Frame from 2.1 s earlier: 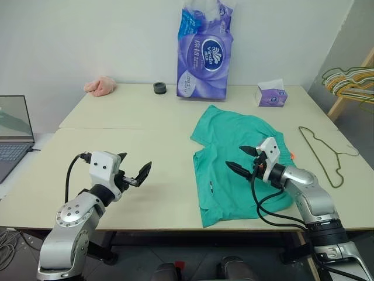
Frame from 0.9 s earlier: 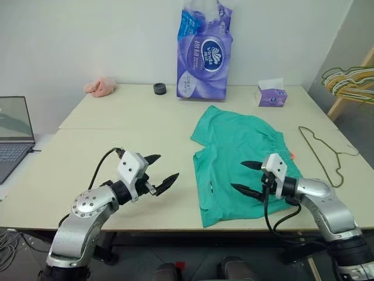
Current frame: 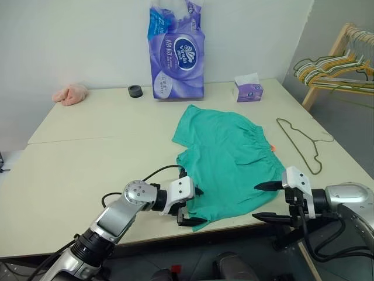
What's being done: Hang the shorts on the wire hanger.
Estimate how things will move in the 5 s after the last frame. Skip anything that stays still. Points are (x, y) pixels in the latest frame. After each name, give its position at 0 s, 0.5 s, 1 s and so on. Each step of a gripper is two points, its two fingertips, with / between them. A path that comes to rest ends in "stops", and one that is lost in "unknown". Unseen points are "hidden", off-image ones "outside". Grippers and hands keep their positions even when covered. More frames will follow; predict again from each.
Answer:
green shorts: (226, 165) (226, 162) (215, 157) (200, 161) (200, 183) (202, 188) (204, 197) (203, 197) (201, 198) stops
olive green wire hanger: (304, 143) (304, 143) (300, 140) (301, 140) (301, 140) (301, 140) (301, 140) (298, 138) (295, 136) stops
left gripper: (204, 193)/(207, 221) (203, 198)/(205, 208) (187, 197)/(188, 199) (162, 207)/(165, 211) (160, 235)/(163, 241) (167, 234)/(167, 244) (175, 201)/(181, 229) (185, 159)/(197, 182) (198, 143)/(209, 166) (207, 144)/(215, 170) (206, 150)/(214, 176)
right gripper: (254, 187)/(252, 215) (267, 174)/(264, 201) (258, 166)/(258, 185) (238, 173)/(242, 177) (251, 208)/(254, 213) (250, 215)/(260, 226) (248, 167)/(255, 198) (293, 130)/(278, 142) (310, 137)/(293, 143) (309, 143)/(292, 147) (306, 146)/(288, 149)

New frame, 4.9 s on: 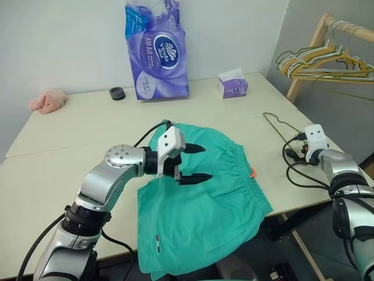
olive green wire hanger: (292, 135) (292, 135) (292, 135) (289, 134) (256, 127) (214, 126) (205, 138) (198, 146) (202, 145) (209, 153) (209, 156)
left gripper: (206, 149)/(213, 176) (207, 151)/(214, 178) (206, 152)/(213, 179) (203, 150)/(211, 175) (181, 134)/(192, 152) (159, 128)/(170, 136) (167, 151)/(174, 159) (174, 172)/(175, 175) (177, 169)/(178, 172) (179, 172)/(181, 176) (178, 174)/(180, 177)
right gripper: (304, 146)/(286, 150) (315, 146)/(295, 145) (317, 152)/(302, 150) (302, 152)/(297, 153) (276, 143)/(275, 145) (246, 132)/(246, 135) (236, 137)/(236, 139) (228, 140)/(228, 143) (233, 130)/(235, 159) (233, 156)/(236, 182) (232, 168)/(234, 178)

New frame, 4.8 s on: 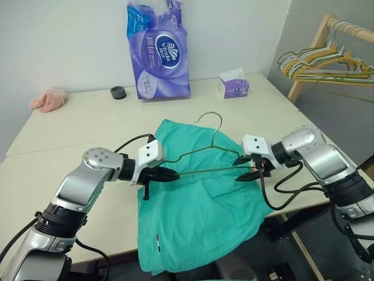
green shorts: (199, 198) (199, 198) (199, 198) (199, 198) (198, 198) (197, 196) (196, 191) (196, 187) (193, 192) (192, 196) (191, 198)
olive green wire hanger: (209, 155) (209, 158) (229, 153) (265, 161) (287, 170) (282, 164) (265, 148) (248, 132) (224, 138) (216, 146) (213, 148)
left gripper: (178, 173)/(180, 177) (178, 174)/(180, 177) (157, 151)/(164, 158) (161, 152)/(168, 168) (172, 159)/(176, 183) (168, 150)/(175, 173) (159, 131)/(170, 152) (150, 112)/(165, 130) (168, 110)/(177, 135) (173, 131)/(178, 161) (174, 152)/(177, 164)
right gripper: (232, 165)/(234, 180) (233, 173)/(233, 176) (247, 179)/(247, 182) (275, 193)/(275, 196) (295, 204)/(295, 206) (289, 198)/(289, 201) (272, 182)/(272, 185) (255, 166)/(255, 169) (239, 166)/(240, 168) (238, 166)/(238, 169) (236, 166)/(236, 168)

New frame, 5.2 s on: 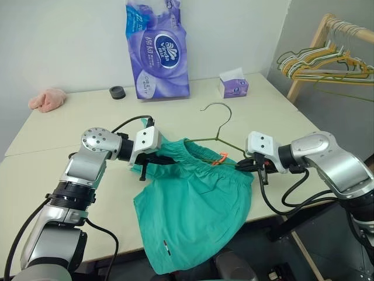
green shorts: (191, 198) (189, 198) (188, 200) (191, 199) (201, 197) (207, 196) (209, 194) (211, 192) stops
olive green wire hanger: (212, 149) (212, 148) (209, 148) (208, 147) (206, 144) (203, 151) (207, 160) (210, 162) (212, 161) (215, 161) (217, 160)
left gripper: (175, 160)/(177, 162) (176, 160)/(178, 163) (173, 163)/(175, 166) (173, 163)/(175, 165) (170, 163)/(173, 165) (164, 166)/(167, 169) (166, 171)/(168, 174) (170, 171)/(172, 173) (169, 168)/(172, 173) (166, 158)/(171, 169) (163, 149)/(169, 165)
right gripper: (235, 166)/(235, 168) (244, 160)/(247, 181) (251, 179)/(243, 199) (242, 181)/(230, 191) (246, 177)/(245, 178) (249, 174)/(249, 176) (246, 171)/(245, 173) (240, 162)/(238, 172) (243, 153)/(239, 174) (242, 161)/(238, 176) (240, 168)/(238, 178)

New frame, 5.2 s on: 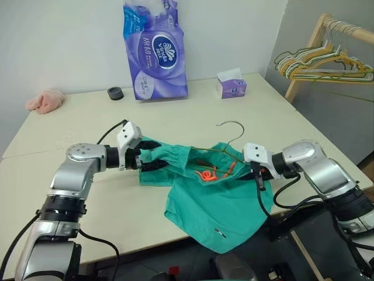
green shorts: (212, 191) (215, 191) (219, 192) (219, 192) (216, 188) (243, 181) (283, 168) (334, 131) (349, 128) (352, 136) (352, 140)
olive green wire hanger: (219, 160) (224, 163) (227, 165) (228, 164) (228, 156) (273, 147) (327, 133) (371, 94) hidden hidden hidden
left gripper: (162, 145)/(169, 163) (157, 149)/(163, 164) (158, 153)/(162, 162) (159, 149)/(162, 159) (148, 130)/(154, 143) (180, 123)/(188, 143) (232, 120)/(240, 150) (267, 101)/(277, 133) (281, 89)/(292, 125) (292, 81)/(302, 119) (297, 81)/(307, 119)
right gripper: (240, 171)/(237, 179) (247, 179)/(244, 183) (252, 183)/(250, 186) (251, 184)/(250, 187) (247, 179)/(245, 181) (279, 177)/(277, 179) (321, 170)/(319, 173) (359, 138)/(358, 140) outside outside outside

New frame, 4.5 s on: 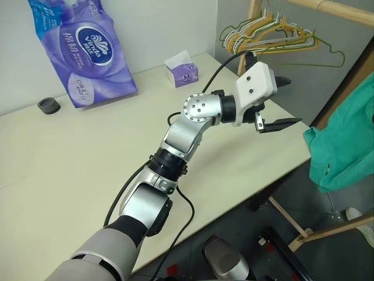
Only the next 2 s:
green shorts: (352, 136) (352, 140) (352, 143) (357, 169) (361, 186)
left gripper: (292, 81)/(302, 119) (297, 81)/(307, 119) (303, 81)/(312, 119) (204, 114)/(222, 132) (135, 136)/(158, 140)

